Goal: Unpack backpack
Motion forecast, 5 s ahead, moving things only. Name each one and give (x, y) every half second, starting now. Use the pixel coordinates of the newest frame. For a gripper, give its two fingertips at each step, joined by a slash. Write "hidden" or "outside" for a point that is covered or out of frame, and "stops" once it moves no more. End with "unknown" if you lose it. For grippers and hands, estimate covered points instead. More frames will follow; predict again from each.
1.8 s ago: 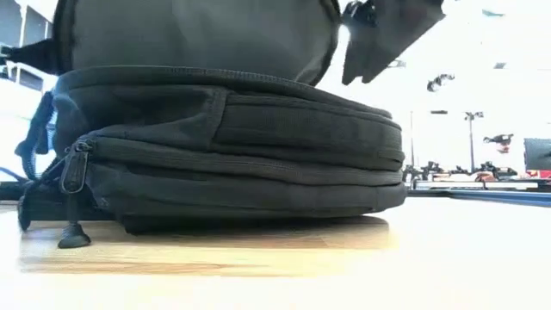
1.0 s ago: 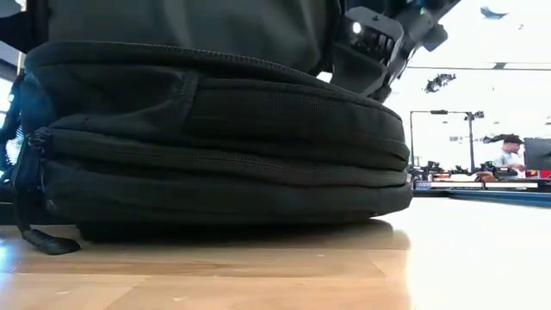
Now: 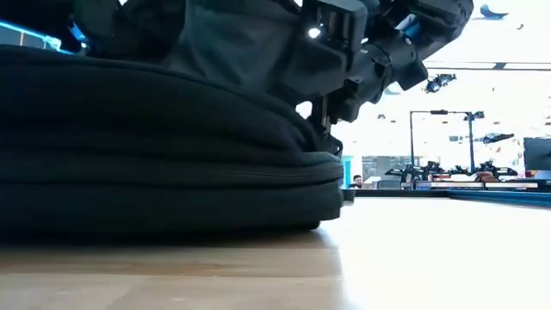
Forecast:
black backpack: (151, 133) (141, 137) (138, 138) (125, 142) (112, 142) (127, 140) (138, 138) (142, 136) (142, 136) (142, 133) (156, 132)
robot's left gripper: (169, 38)/(171, 38) (168, 55)/(169, 55) (167, 43)/(168, 43) (166, 36)/(167, 36) (161, 13)/(162, 12) (159, 35)/(160, 35) (154, 50)/(161, 50) (159, 19)/(163, 18) (159, 19)/(163, 18) outside outside
robot's right gripper: (256, 123)/(262, 163) (225, 98)/(229, 150) (181, 56)/(193, 115) (128, 118)/(154, 170) (112, 195)/(116, 198) (235, 142)/(235, 142) (242, 128)/(242, 128) outside outside (225, 9)/(226, 8) outside

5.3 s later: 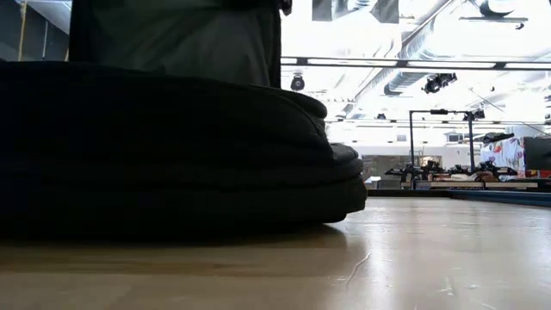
black backpack: (164, 131) (170, 131) (196, 138) (231, 155) (244, 162) (252, 163) (262, 166) stops
flat gray case: hidden hidden hidden hidden hidden hidden (257, 164) (257, 143) (330, 75) (420, 120) (427, 184)
robot's left gripper: outside outside outside (117, 27)/(114, 32) (117, 17)/(114, 20) (191, 111)/(191, 116) (223, 168)/(223, 169) (222, 169)/(222, 169) (210, 143)/(210, 143) (207, 145)/(206, 145) (217, 138)/(217, 139)
robot's right gripper: (237, 9)/(237, 9) (274, 29)/(274, 30) (271, 46)/(272, 46) (280, 123)/(287, 123) (289, 70)/(296, 76) (289, 104)/(288, 118) (286, 150)/(287, 161) (288, 145)/(287, 151) (328, 51)/(331, 55) (444, 115)/(450, 117) (418, 184)/(428, 192)

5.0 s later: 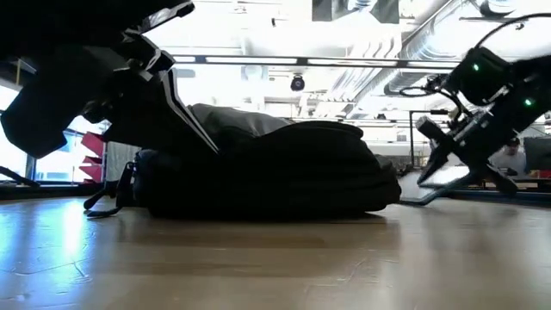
black backpack: (262, 165) (262, 165) (262, 165) (262, 165) (262, 165) (264, 166) (278, 167) (285, 167) (263, 160) (279, 161) (288, 162)
flat gray case: (427, 184) (410, 178) (408, 198) (408, 202) (408, 202) (408, 202) (410, 202) (412, 202) (412, 202) (426, 203) (434, 203)
white mesh zipper pouch: hidden hidden hidden hidden hidden hidden hidden hidden (257, 112) (276, 53) (331, 24)
robot's left gripper: (217, 138)/(217, 139) (218, 134)/(218, 134) (218, 133)/(218, 133) (190, 77)/(190, 77) (88, 93)/(87, 93) (35, 85)/(34, 85) (44, 87)/(43, 87) (55, 92)/(54, 92) (114, 118)/(114, 119) (172, 161)/(172, 162) (132, 143)/(132, 143)
robot's right gripper: (418, 184)/(428, 192) (393, 154)/(405, 167) (402, 157)/(415, 168) (342, 66)/(348, 78) (287, 147)/(288, 133) (288, 173)/(287, 161) (334, 167)/(321, 151) (301, 164)/(302, 163) (275, 55)/(275, 55) outside outside

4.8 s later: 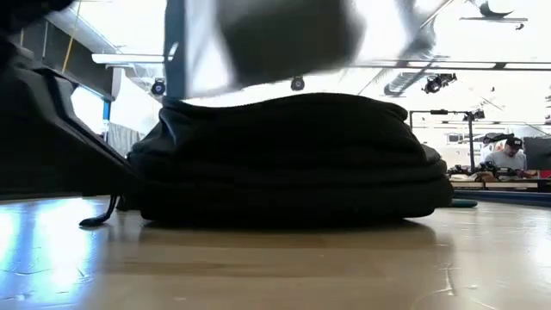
black backpack: (288, 162) (289, 162) (292, 162) (292, 162) (291, 162) (289, 162) (288, 162) (285, 164) (267, 157) (245, 133) (246, 143)
white mesh zipper pouch: (288, 17) (374, 34) (386, 75) (430, 138) (468, 170) (475, 171) (482, 172) (482, 175) (482, 178) stops
robot's left gripper: (144, 162)/(144, 163) (112, 116)/(112, 116) (98, 113)/(98, 113) (136, 111)/(136, 112) (124, 43)/(124, 44) outside (265, 43)/(259, 50) (252, 118)/(245, 134) (246, 68)/(246, 68) outside outside
robot's right gripper: outside outside outside (396, 78)/(396, 78) (501, 188)/(501, 188) (505, 120)/(488, 120) (346, 57)/(336, 56) (323, 166)/(318, 146) (321, 170)/(315, 149) (308, 191)/(303, 171) (298, 205)/(296, 184)

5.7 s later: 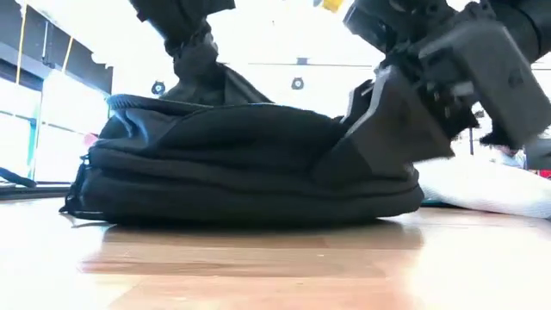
black backpack: (247, 158) (248, 158) (244, 160) (226, 164) (204, 165) (199, 165) (198, 165) (197, 165) (165, 168) (116, 167) (116, 166)
flat gray case: (427, 203) (427, 203) (424, 203) (417, 202) (412, 201) stops
white mesh zipper pouch: (479, 180) (475, 177) (473, 180) (467, 186) (461, 187) (457, 188) (456, 188) (456, 188) (451, 190) stops
blue first aid kit: hidden hidden hidden hidden hidden (265, 122) (275, 37) (330, 58) (362, 81) (361, 122) (337, 147)
robot's left gripper: (229, 75)/(230, 77) (216, 41)/(215, 46) (154, 78)/(147, 79) (169, 132)/(167, 135) (153, 112)/(153, 114) (162, 117)/(162, 119) (149, 124)/(149, 126) (220, 132)/(220, 132) (173, 181)/(173, 181) (120, 151)/(120, 151) (129, 126)/(132, 129)
robot's right gripper: (310, 172)/(307, 164) (318, 23)/(314, 54) (293, 113)/(302, 147) (267, 126)/(276, 165) (259, 119)/(265, 149) (237, 101)/(248, 142) (264, 2)/(264, 26) (344, 47)/(350, 61) (362, 68)/(368, 80) (356, 113)/(365, 122) (333, 148)/(342, 157)

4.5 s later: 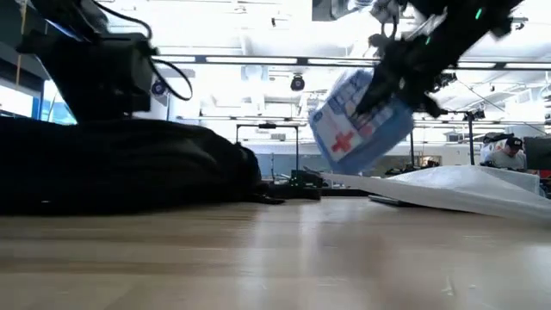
white mesh zipper pouch: (451, 190) (451, 190) (451, 190) (451, 190) (451, 190) (451, 190) (451, 190) (451, 191) (449, 193) (417, 196) (392, 196)
blue first aid kit: (361, 122) (337, 147) (326, 166) (328, 180) (329, 185) stops
robot's left gripper: (120, 151)/(120, 151) (129, 126)/(132, 129) (164, 82)/(168, 81) (199, 52)/(200, 51) (239, 160)/(239, 160) (194, 135)/(194, 135) outside (253, 87)/(253, 87) (263, 116)/(263, 116) (272, 52)/(271, 53) (266, 80)/(257, 91)
robot's right gripper: (356, 113)/(365, 122) (333, 148)/(342, 157) (323, 150)/(348, 165) (336, 154)/(365, 164) (332, 141)/(359, 151) (379, 102)/(386, 120) outside/(518, 192) outside/(543, 207) (506, 234)/(505, 215) (303, 163)/(303, 163) (241, 26)/(252, 36)

